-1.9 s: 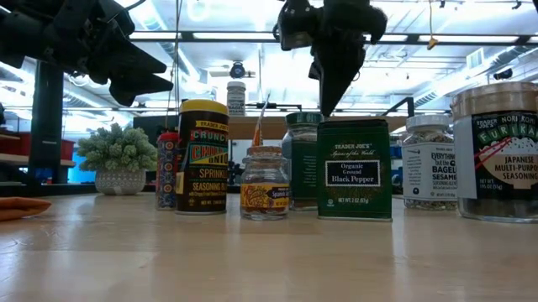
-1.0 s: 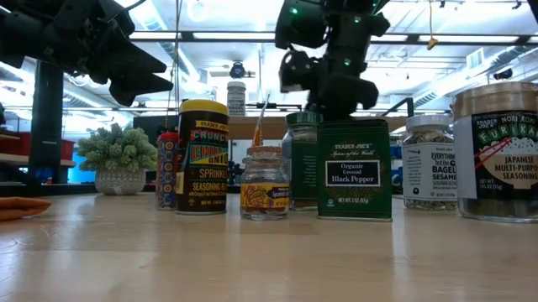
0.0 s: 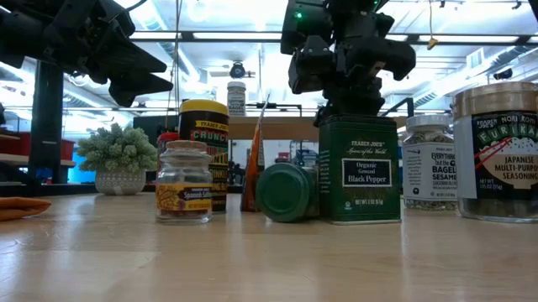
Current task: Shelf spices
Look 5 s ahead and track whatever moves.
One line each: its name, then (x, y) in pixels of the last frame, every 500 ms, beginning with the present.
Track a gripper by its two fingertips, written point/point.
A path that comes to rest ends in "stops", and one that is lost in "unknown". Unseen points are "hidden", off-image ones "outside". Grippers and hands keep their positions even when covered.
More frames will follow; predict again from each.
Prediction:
robot's left gripper: (173, 86)/(166, 68) (173, 86)/(166, 68) (173, 86)/(166, 68) (172, 89)/(165, 72) (169, 98)/(163, 82) (169, 99)/(162, 82) (169, 98)/(163, 82) (169, 99)/(163, 80) (171, 95)/(168, 75) (173, 89)/(169, 69) (173, 89)/(169, 70)
robot's right gripper: (347, 159)/(347, 159) (326, 148)/(325, 148) (302, 118)/(292, 114) (300, 111)/(281, 105) (316, 117)/(292, 110) (325, 113)/(293, 110) (311, 105)/(283, 101) (322, 76)/(305, 80) (416, 33)/(402, 45) (338, 47)/(329, 53) (328, 135)/(306, 128)

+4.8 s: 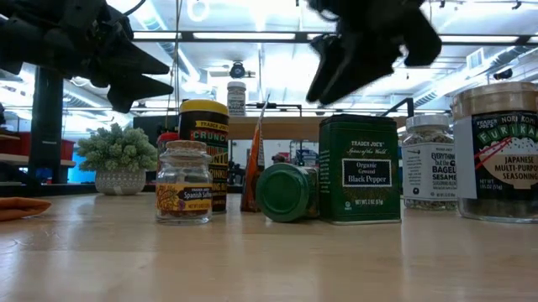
green-lidded spice jar: (293, 192) (295, 192) (296, 192) (295, 183) (291, 168) (291, 84) (305, 34) (301, 72) (298, 93) (298, 97) (299, 98)
green black pepper tin: (360, 169) (375, 167) (385, 165) (390, 182) (392, 212) stops
orange and brown pouch: (254, 155) (254, 155) (251, 154) (247, 153) stops
robot's right gripper: (323, 106)/(310, 103) (336, 163)/(302, 154) (327, 165)/(275, 149) (310, 197)/(271, 183) (300, 164)/(270, 155) (267, 58)/(252, 59) (303, 12)/(302, 19) (302, 57)/(307, 64) (297, 82)/(302, 89) (297, 88)/(303, 94) (297, 88)/(303, 94)

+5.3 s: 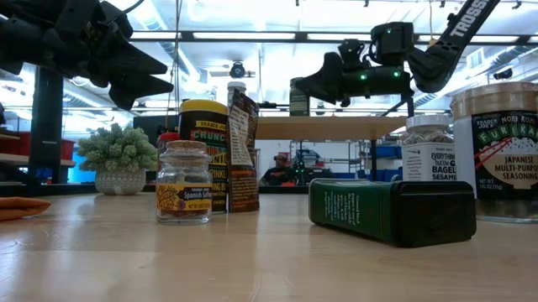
green-lidded spice jar: (299, 99) (299, 99) (299, 99) (298, 99) (296, 100) (292, 100) (283, 99) (278, 98) stops
robot's right gripper: (296, 84)/(303, 91) (297, 76)/(304, 84) (315, 58)/(320, 65) (331, 83)/(331, 83) (322, 111)/(322, 111) (302, 116)/(302, 116) (296, 113)/(296, 113) (287, 107)/(287, 107) (288, 107)/(288, 107) (299, 109)/(299, 109) (347, 68)/(347, 68)

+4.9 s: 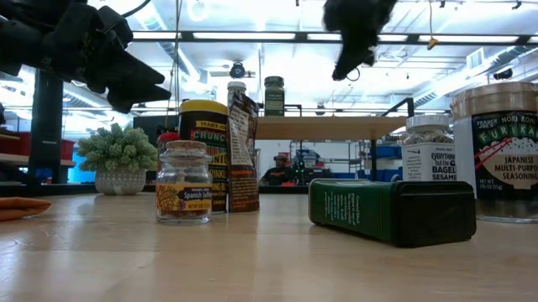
red patterned paprika tin: (171, 171) (171, 171) (171, 171) (171, 171) (171, 171) (171, 171) (171, 171) (171, 171) (171, 171) (177, 171) (183, 172)
robot's left gripper: (171, 95)/(164, 79) (171, 94)/(164, 79) (172, 92)/(165, 76) (172, 90)/(166, 74) (173, 90)/(166, 74) (172, 90)/(166, 74) (178, 76)/(173, 58) (195, 110)/(195, 100) (198, 146)/(199, 137) (212, 141)/(214, 137) (205, 111)/(209, 103)
robot's right gripper: (337, 77)/(337, 77) (396, 57)/(396, 57) (416, 54)/(415, 54) (420, 52)/(420, 52) (416, 56)/(416, 56) (399, 58)/(399, 58) (399, 58)/(399, 58) (408, 80)/(408, 80) (412, 89)/(412, 89) stops

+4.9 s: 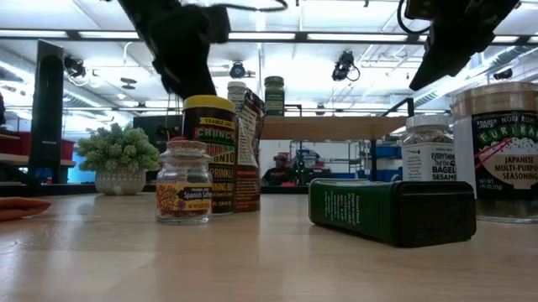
orange and brown pouch: (247, 151) (247, 151) (251, 151) (277, 152) (309, 152) stops
yellow-lidded chili onion canister: (208, 156) (208, 156) (211, 156) (240, 155) (279, 155) stops
red patterned paprika tin: (183, 172) (183, 172) (187, 172) (214, 172) (245, 172) stops
robot's left gripper: (217, 116)/(220, 110) (154, 137)/(154, 136) (191, 165)/(191, 165) (279, 171)/(279, 171) (321, 141)/(321, 141) (302, 92)/(302, 92) (238, 98)/(238, 98) (192, 107)/(192, 107) (188, 120)/(188, 120) stops
robot's right gripper: (412, 89)/(412, 89) (408, 85)/(408, 85) (398, 74)/(398, 74) (385, 58)/(385, 58) (382, 53)/(381, 54) (375, 43)/(374, 43) (364, 64)/(364, 64) (300, 49)/(300, 49) (259, 85)/(257, 88) (265, 103)/(254, 109) (262, 136)/(245, 142)

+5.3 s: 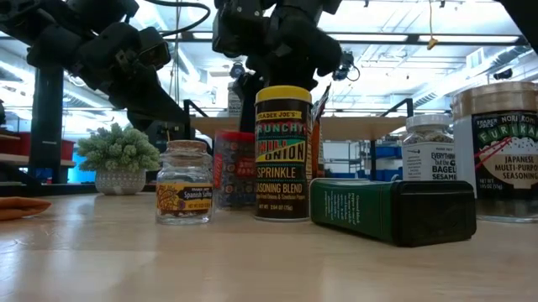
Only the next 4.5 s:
red patterned paprika tin: (237, 170) (236, 172) (237, 172) (239, 172) (240, 140) (273, 123) (313, 112) (353, 101) (357, 105) (361, 109)
robot's left gripper: (189, 120)/(189, 119) (189, 119)/(189, 119) (189, 119)/(189, 119) (189, 119)/(189, 119) (189, 119)/(189, 119) (189, 119)/(189, 119) (189, 119)/(189, 118) (195, 111)/(195, 110) stops
robot's right gripper: (260, 137)/(243, 142) (255, 138)/(241, 140) (253, 142)/(240, 146) (254, 153)/(243, 155) (253, 138)/(246, 141) (296, 40)/(290, 49) (333, 76)/(331, 78) (353, 91)/(352, 96) (362, 97)/(361, 101) (362, 103)/(360, 106)

